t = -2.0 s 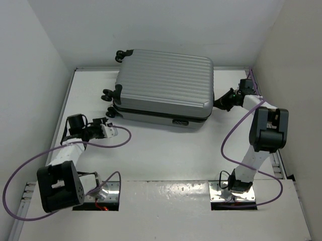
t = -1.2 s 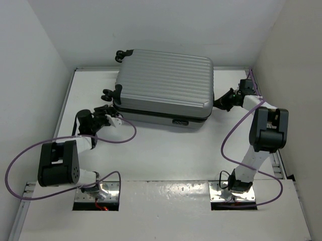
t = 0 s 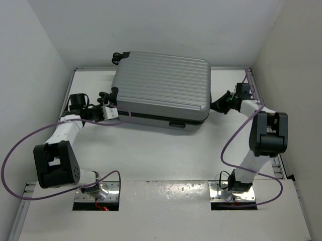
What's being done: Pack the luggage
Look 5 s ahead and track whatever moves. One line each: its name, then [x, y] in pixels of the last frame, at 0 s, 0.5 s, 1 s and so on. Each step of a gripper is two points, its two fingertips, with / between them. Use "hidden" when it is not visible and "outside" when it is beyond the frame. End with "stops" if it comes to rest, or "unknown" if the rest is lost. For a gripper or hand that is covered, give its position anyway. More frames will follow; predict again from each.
silver hard-shell suitcase: [159, 90] [149, 91] [143, 88] [133, 79] [124, 79] [123, 78] [124, 77] [124, 77] [123, 77] [122, 77] [115, 81]
robot's left gripper: [112, 113]/[112, 113] [126, 122]/[126, 122] [127, 107]/[127, 107] [127, 107]/[127, 107] [143, 124]/[143, 124] [151, 116]/[151, 116] [151, 117]/[151, 117] [150, 117]/[150, 117] [150, 117]/[150, 117] [149, 117]/[149, 117] [141, 121]/[141, 121]
robot's right gripper: [209, 107]/[209, 107] [201, 108]/[201, 109] [187, 112]/[187, 112] [169, 107]/[170, 108] [158, 111]/[158, 112] [158, 108]/[167, 113] [197, 68]/[201, 69] [175, 88]/[179, 88] [174, 85]/[177, 85] [172, 86]/[173, 86] [165, 93]/[166, 93]

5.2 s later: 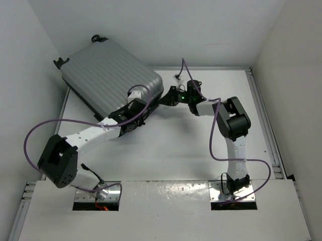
silver hard-shell suitcase: [110, 83] [100, 86] stops
robot's left gripper: [139, 119]/[139, 119] [143, 111]/[143, 111] [146, 105]/[157, 107] [141, 113]/[146, 117] [135, 122]/[139, 128] [136, 121]/[137, 122] [136, 121]/[136, 122] [136, 122]/[136, 122] [136, 122]/[136, 122] [136, 121]/[139, 126] [139, 118]/[140, 121]
robot's right gripper: [157, 102]/[158, 102] [146, 123]/[146, 123] [174, 99]/[177, 98] [176, 104]/[180, 101] [167, 106]/[170, 100] [160, 108]/[161, 101] [149, 113]/[149, 107] [145, 113]/[145, 109] [140, 115]/[140, 113] [140, 113]/[140, 113] [143, 110]/[143, 110]

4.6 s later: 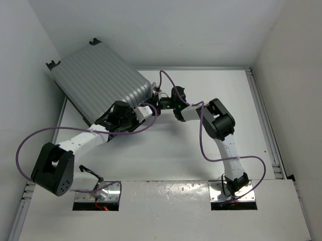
silver hard-shell suitcase: [100, 86] [100, 85] [99, 83] [101, 85] [103, 88] [105, 88] [107, 87] [107, 87] [107, 87] [107, 88] [109, 94]
robot's left gripper: [136, 121]/[139, 125] [139, 118]/[141, 121] [140, 116]/[141, 118] [140, 117]/[140, 117] [133, 129]/[133, 129] [122, 141]/[122, 142] [130, 126]/[132, 138] [134, 125]/[137, 135] [135, 121]/[138, 131] [138, 125]/[138, 126] [131, 137]/[131, 139]
robot's right gripper: [141, 113]/[141, 112] [143, 110]/[143, 109] [144, 108]/[144, 108] [147, 107]/[147, 107] [156, 106]/[156, 106] [159, 107]/[159, 107] [161, 105]/[161, 104] [161, 104]/[161, 104] [161, 104]/[161, 104] [161, 104]/[161, 104] [162, 110]/[162, 109]

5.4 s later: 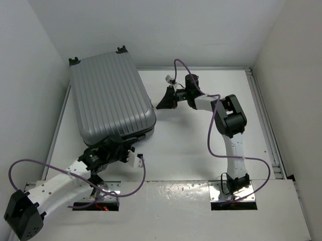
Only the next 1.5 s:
robot's left gripper: [127, 145]/[127, 147] [127, 145]/[127, 148] [137, 124]/[137, 140] [129, 70]/[145, 86]
robot's right gripper: [157, 107]/[157, 107] [150, 97]/[150, 96] [164, 95]/[168, 89] [190, 88]/[200, 80]

